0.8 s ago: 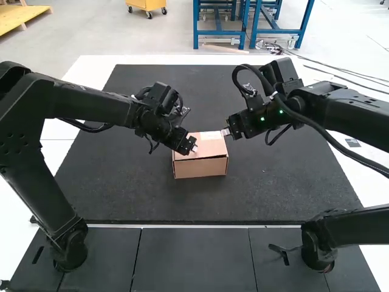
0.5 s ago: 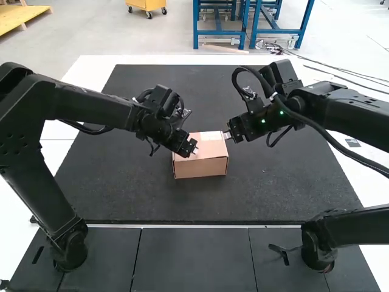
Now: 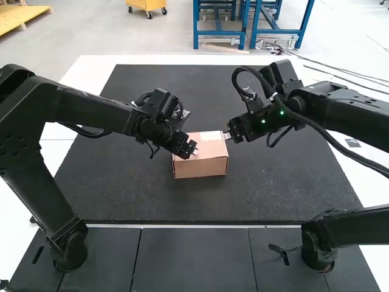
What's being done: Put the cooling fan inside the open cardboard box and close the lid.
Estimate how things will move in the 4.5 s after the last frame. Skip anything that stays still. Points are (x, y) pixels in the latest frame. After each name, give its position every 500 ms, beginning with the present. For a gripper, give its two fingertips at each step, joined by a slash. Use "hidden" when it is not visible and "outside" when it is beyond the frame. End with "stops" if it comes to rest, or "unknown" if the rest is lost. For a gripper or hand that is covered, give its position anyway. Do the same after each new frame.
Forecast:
left gripper: (197, 153)/(181, 128) (193, 119)/(171, 96) (164, 90)/(130, 76) (134, 75)/(95, 71) (113, 85)/(74, 85) (104, 100)/(64, 98) (118, 120)/(83, 114) (120, 129)/(88, 122) (121, 135)/(91, 130) (120, 135)/(89, 130)
right gripper: (223, 136)/(250, 115) (222, 127)/(253, 106) (241, 111)/(270, 103) (256, 110)/(285, 109) (267, 123)/(295, 122) (275, 124)/(305, 123) (271, 123)/(302, 116) (281, 123)/(312, 122) (292, 131)/(324, 134) (291, 133)/(322, 136)

